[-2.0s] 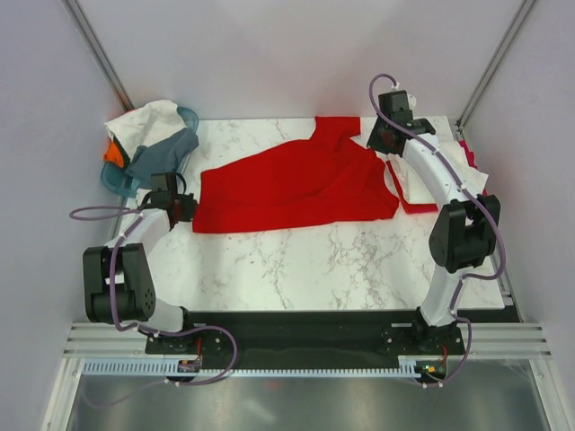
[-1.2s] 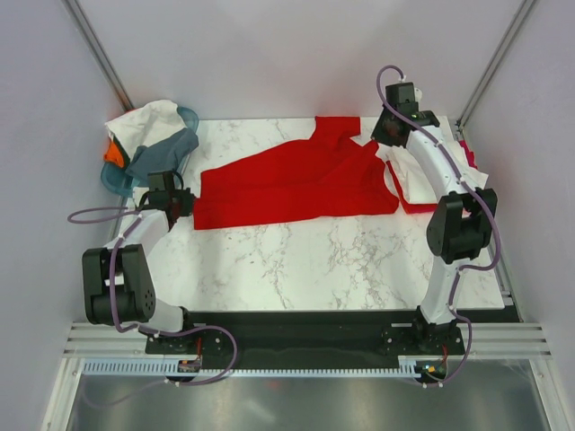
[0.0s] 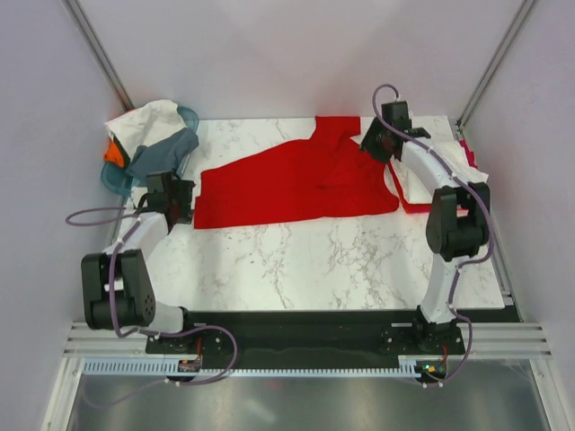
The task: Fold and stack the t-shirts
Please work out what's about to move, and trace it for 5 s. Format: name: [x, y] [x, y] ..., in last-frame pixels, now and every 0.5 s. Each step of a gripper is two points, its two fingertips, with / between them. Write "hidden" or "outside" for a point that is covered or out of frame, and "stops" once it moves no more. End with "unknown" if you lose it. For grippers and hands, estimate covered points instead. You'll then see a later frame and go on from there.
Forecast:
red t-shirt: [304, 182] [304, 182] [304, 182] [304, 183] [304, 184] [304, 184] [308, 174] [305, 168] [317, 168] [306, 133] [299, 104]
robot's left gripper: [191, 209]/[192, 186] [199, 235]/[200, 215] [199, 239]/[201, 221] [200, 238]/[201, 221] [202, 228]/[202, 218] [203, 225]/[203, 225] [192, 191]/[192, 191] [158, 136]/[158, 136] [142, 121]/[142, 121] [177, 132]/[177, 132] [163, 33]/[163, 33]
robot's right gripper: [361, 150]/[372, 156] [375, 196]/[382, 204] [381, 207]/[387, 216] [388, 212]/[388, 212] [388, 215]/[388, 215] [388, 215]/[388, 215] [393, 178]/[393, 178] [429, 111]/[429, 111] [481, 90]/[481, 90] [415, 85]/[415, 85] [428, 8]/[428, 8]

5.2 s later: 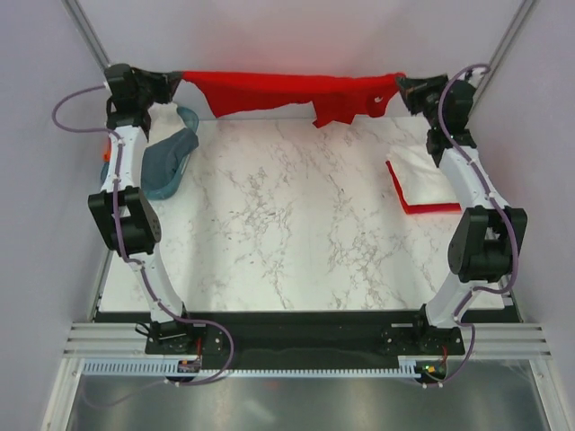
red t-shirt: [296, 92] [298, 159] [301, 170] [301, 186] [303, 199] stops
robot's left gripper: [181, 74]/[181, 74] [204, 168]/[204, 168] [200, 192]/[200, 192] [195, 218]/[195, 218] [194, 248]/[198, 237] [183, 234]/[192, 215] [198, 182]/[211, 167] [210, 152]/[222, 139] [223, 145]/[236, 134] [216, 146]/[230, 137] [219, 148]/[234, 141]
robot's right gripper: [399, 79]/[399, 79] [385, 163]/[385, 163] [386, 204]/[386, 204] [392, 231]/[392, 231] [393, 246]/[398, 254] [394, 221]/[402, 228] [369, 171]/[381, 177] [353, 134]/[368, 138] [350, 139]/[365, 143] [357, 145]/[357, 145] [369, 148]/[369, 148]

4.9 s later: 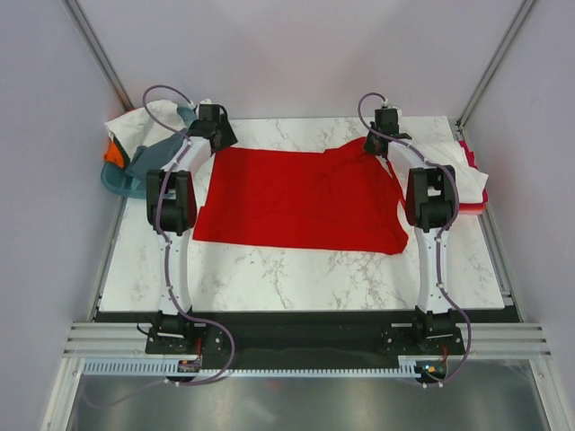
robot's left gripper: [218, 148]/[233, 141] [218, 144]/[231, 138] [215, 146]/[230, 142] [222, 142]/[231, 140] [219, 148]/[233, 145] [220, 150]/[233, 145] [224, 148]/[224, 148] [224, 149]/[224, 149] [220, 146]/[220, 146] [219, 152]/[219, 152] [211, 160]/[211, 160]
robot's right gripper: [369, 149]/[369, 149] [367, 147]/[367, 147] [367, 146]/[367, 146] [367, 147]/[367, 147] [367, 146]/[367, 146] [367, 146]/[367, 146] [367, 146]/[367, 146] [367, 135]/[367, 135] [362, 146]/[362, 146] [368, 152]/[368, 152] [370, 166]/[370, 166]

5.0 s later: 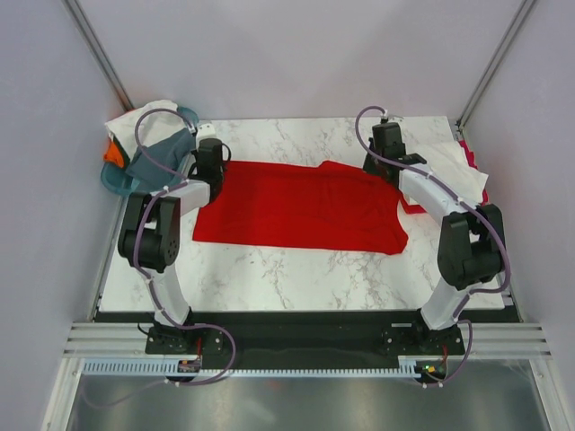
robot's left gripper: [210, 160]/[210, 160] [208, 164]/[208, 164] [205, 175]/[209, 174] [202, 186]/[214, 181] [216, 185]/[226, 180] [217, 187]/[223, 182] [215, 186]/[221, 181] [213, 184]/[220, 179] [247, 170]/[255, 166] [279, 185]/[287, 182] [280, 194]/[287, 191]
robot's right gripper: [371, 166]/[371, 166] [370, 175]/[370, 175] [367, 194]/[369, 195] [359, 196]/[376, 198] [357, 188]/[372, 191] [359, 199]/[371, 202] [363, 203]/[363, 203] [350, 233]/[359, 234] [347, 203]/[358, 206] [349, 195]/[358, 197] [352, 199]/[352, 199]

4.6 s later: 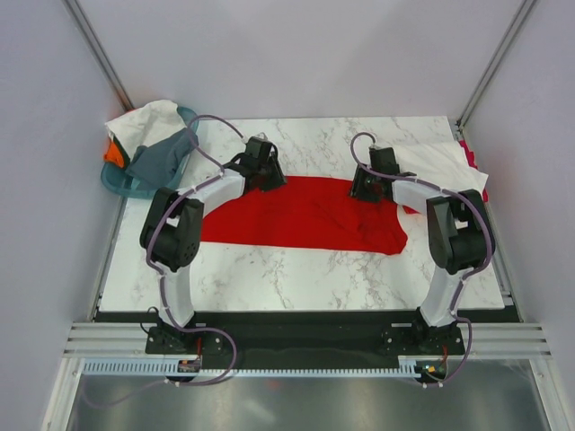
robot's left gripper: [279, 185]/[286, 183] [280, 194]/[287, 192] [281, 195]/[287, 192] [281, 193]/[288, 191] [283, 191]/[290, 189] [298, 222]/[305, 220] [301, 234]/[308, 232] [310, 241]/[315, 240] [312, 241]/[312, 241] [308, 234]/[308, 234] [303, 231]/[303, 231]
robot's right gripper: [349, 195]/[358, 198] [351, 199]/[351, 199] [332, 211]/[332, 211] [310, 224]/[320, 228] [339, 211]/[351, 215] [341, 234]/[351, 238] [341, 239]/[350, 242] stops

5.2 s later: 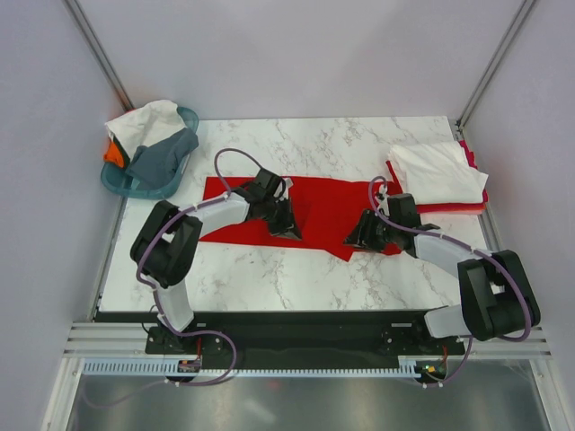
red t-shirt: [301, 215] [301, 215] [301, 215] [301, 215] [298, 207] [296, 200] [301, 205] [305, 212] stops
robot's left gripper: [301, 238]/[301, 238] [289, 233]/[297, 231] [258, 202]/[258, 202] [230, 171]/[230, 171] [217, 186]/[217, 186] [217, 205]/[217, 205] [241, 242]/[241, 242] [250, 277]/[250, 277] [253, 261]/[254, 261] [253, 237]/[253, 237] [256, 236]/[256, 236]
robot's right gripper: [344, 242]/[353, 245] [344, 235]/[347, 235] [354, 237]/[354, 237] [353, 231]/[353, 231] [353, 226]/[353, 226] [351, 190]/[351, 190] [348, 167]/[348, 167] [336, 160]/[337, 160] [335, 157]/[343, 159] [344, 153]/[345, 153] [354, 163]/[354, 163]

